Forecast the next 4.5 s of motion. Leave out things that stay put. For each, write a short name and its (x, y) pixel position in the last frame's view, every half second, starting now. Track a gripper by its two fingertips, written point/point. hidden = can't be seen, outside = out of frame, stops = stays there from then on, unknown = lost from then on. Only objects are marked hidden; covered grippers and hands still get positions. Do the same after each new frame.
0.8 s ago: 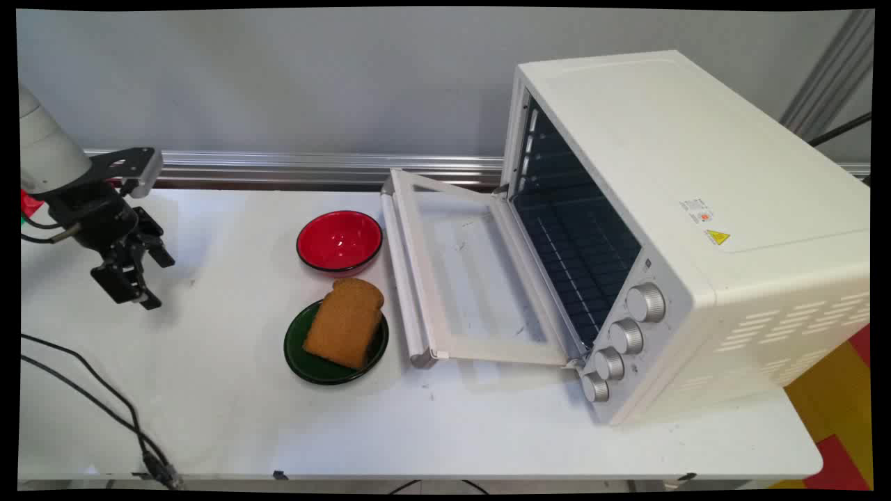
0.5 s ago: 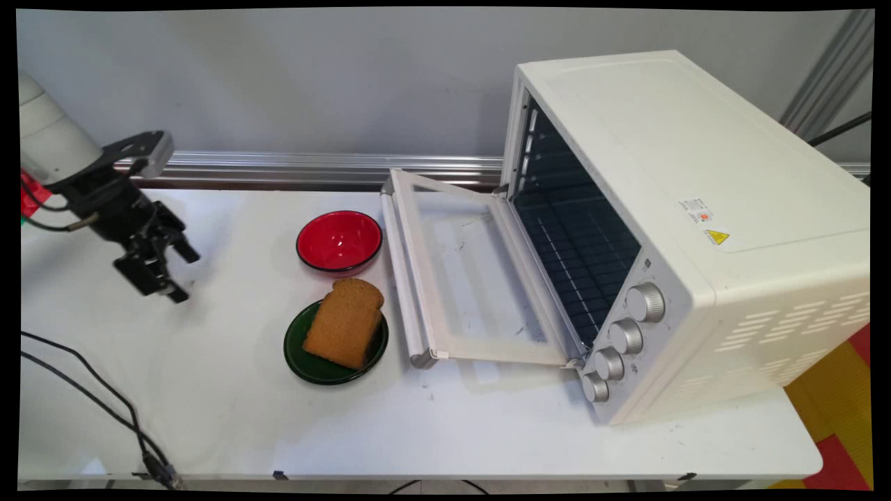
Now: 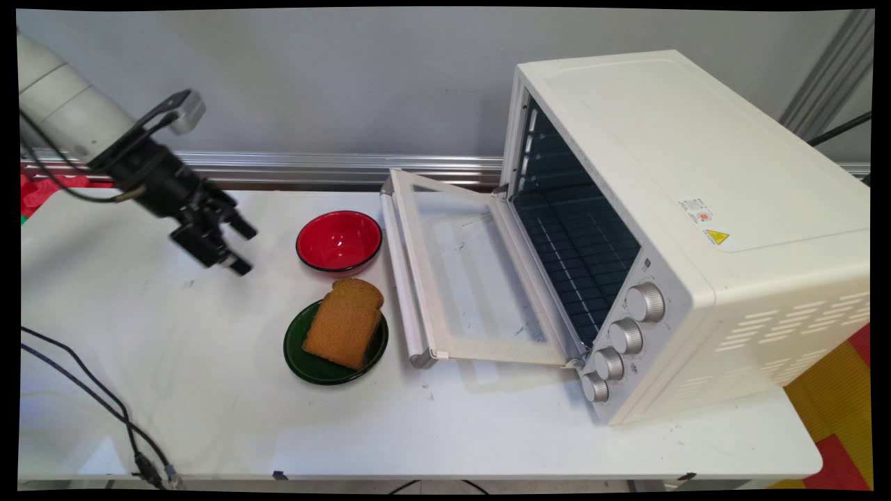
white oven door with glass window: (472, 269) (472, 269) (472, 269) (472, 269) (472, 269) (472, 269) (474, 266) (489, 257) (517, 242) (545, 227)
black robot gripper: (245, 270)/(252, 234) (295, 249)/(296, 216) (319, 249)/(320, 224) (332, 251)/(333, 241) (360, 261)/(360, 255) (383, 271)/(383, 266) (398, 269)/(398, 263) (416, 253)/(416, 247) (442, 228)/(442, 223) (468, 204)/(468, 198)

